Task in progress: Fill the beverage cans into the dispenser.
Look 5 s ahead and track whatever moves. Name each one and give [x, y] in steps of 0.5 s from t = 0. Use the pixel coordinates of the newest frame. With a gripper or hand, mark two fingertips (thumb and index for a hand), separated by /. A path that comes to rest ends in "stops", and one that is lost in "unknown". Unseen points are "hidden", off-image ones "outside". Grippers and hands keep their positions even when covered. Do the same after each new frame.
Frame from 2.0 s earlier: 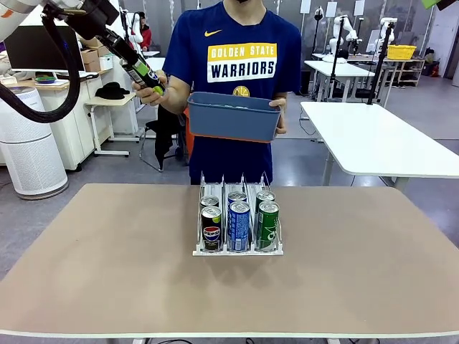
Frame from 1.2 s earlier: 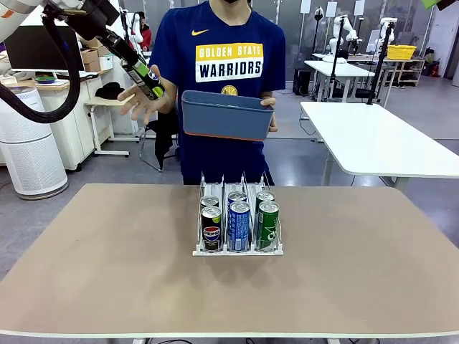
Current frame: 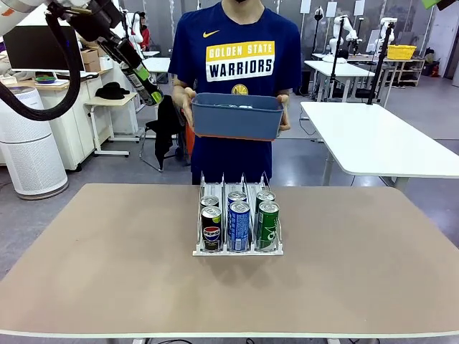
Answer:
black Pepsi can: [143, 84] [151, 109] [154, 121] [160, 134] [167, 147] [176, 162] [179, 167] [201, 190] [209, 208] [212, 220] [212, 226]
hand on the left: [195, 95]/[191, 123] [203, 97]/[193, 124] [202, 98]/[192, 125] [202, 98]/[194, 125] [203, 97]/[196, 125] [207, 96]/[199, 124] [207, 95]/[199, 123] outside outside outside outside
robot's left gripper: [145, 77]/[137, 73] [156, 100]/[144, 97] [162, 118]/[150, 115] [164, 121]/[151, 117] [173, 140]/[160, 133] [187, 161]/[173, 154] [186, 160]/[172, 152] [213, 187]/[193, 180] [225, 216]/[206, 207] [226, 216]/[207, 206] [220, 223]/[203, 213]

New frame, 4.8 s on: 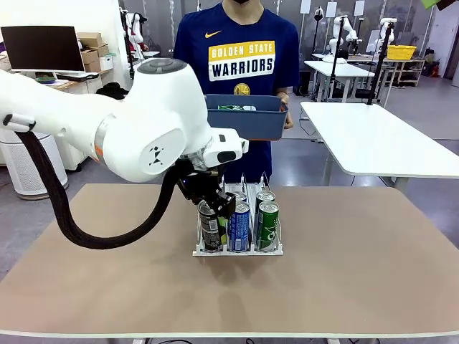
robot's left gripper: [224, 221]/[206, 211] [215, 225]/[199, 214] [215, 226]/[199, 215] [216, 228]/[200, 218] [217, 216]/[201, 209] [220, 215]/[205, 207] [221, 221]/[206, 214] [218, 225]/[204, 218] [221, 223]/[200, 214] [225, 207]/[198, 196] [225, 205]/[197, 194]

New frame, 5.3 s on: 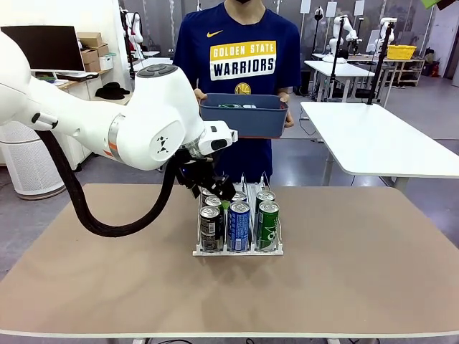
green Sprite can: [237, 112] [237, 112] [237, 112] [237, 112] hidden [236, 113] hidden hidden hidden [247, 98] [259, 72]
hand on the right: [280, 99]/[287, 121] [280, 98]/[286, 121] [280, 98]/[286, 120] [280, 98]/[286, 122] [280, 97]/[285, 124] [277, 96]/[285, 124] [260, 97]/[268, 118] [234, 100]/[240, 107] [241, 96]/[245, 107] [248, 88]/[248, 102] [262, 71]/[255, 79]
robot's left gripper: [225, 206]/[198, 194] [226, 205]/[199, 194] [224, 204]/[197, 193] [173, 166]/[153, 158] [145, 100]/[125, 92] [148, 78]/[126, 67] [149, 79]/[126, 68] [149, 68]/[128, 58] [140, 56]/[120, 45] stops

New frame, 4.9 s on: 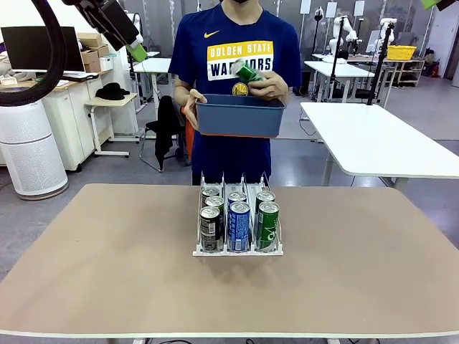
green Sprite can: [252, 77] [286, 52] [305, 61] [325, 71] [327, 71] [328, 73] [333, 74] [340, 76] [347, 78] stops
blue-grey plastic bin: [240, 115] [236, 115] [219, 114] [203, 113] [199, 111] [210, 112] [216, 112] [222, 113] [227, 113] stops
hand on the left: [206, 101]/[196, 125] [203, 101]/[192, 124] [188, 100]/[175, 122] [173, 98]/[158, 119] [169, 95]/[153, 116] [181, 96]/[164, 116] [187, 95]/[171, 116] [192, 94]/[175, 116] [197, 93]/[180, 115] [198, 96]/[182, 117] [198, 97]/[182, 118]
hand on the right: [260, 72]/[248, 84] [273, 63]/[285, 60] [291, 66]/[307, 70] [309, 70]/[329, 79] [312, 69]/[332, 80] [313, 72]/[332, 81] [319, 73]/[338, 83] [325, 75]/[345, 85] [331, 76]/[351, 87] stops
robot's right gripper: [441, 4]/[426, 3] [441, 4]/[426, 3] [441, 4]/[426, 3] [441, 4]/[426, 3] [441, 4]/[426, 3] [441, 4]/[426, 3] [441, 4]/[426, 3] [441, 4]/[426, 3] [441, 4]/[426, 3] [435, 14]/[421, 12] [408, 39]/[397, 38]

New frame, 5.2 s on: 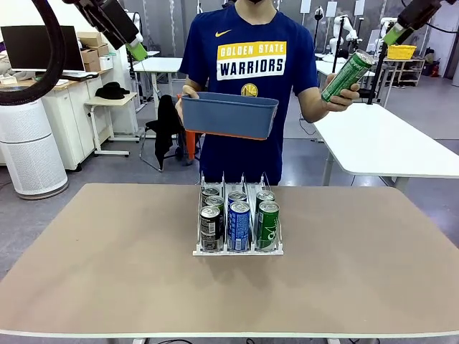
robot's right gripper: [397, 43]/[386, 43] [381, 43]/[370, 46] [375, 49]/[363, 53] [367, 55]/[355, 57] [364, 63]/[353, 64] [363, 70]/[353, 71] [361, 71]/[352, 72] stops

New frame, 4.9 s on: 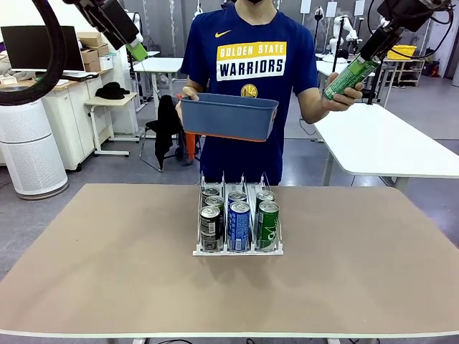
green Sprite can: [351, 77] [351, 78] [350, 79] [351, 83] [354, 92] [357, 100] [357, 103] [353, 118] [340, 155] [327, 186] [319, 200]
blue-grey plastic bin: [228, 117] [228, 117] [227, 116] [225, 117] [221, 118] [230, 117] [240, 116] [242, 115] stops
hand on the left: [198, 100]/[181, 120] [197, 99]/[180, 120] [195, 99]/[179, 120] [193, 99]/[177, 121] [188, 100]/[174, 124] [196, 102]/[184, 125] [206, 102]/[194, 125] [208, 101]/[197, 125] stops
hand on the right: [335, 73]/[356, 86] [337, 68]/[364, 89] [340, 63]/[372, 92] [340, 64]/[374, 98] [337, 73]/[365, 107] [304, 90]/[314, 120] [284, 99]/[284, 126] stops
robot's right gripper: [360, 71]/[353, 72] [360, 72]/[353, 72] [359, 72]/[352, 73] [360, 69]/[353, 70] [363, 81]/[356, 83] [366, 93]/[360, 95] [365, 92]/[359, 94] [363, 102]/[353, 105] [351, 146]/[337, 152] [334, 185]/[319, 193] [325, 197]/[311, 205]

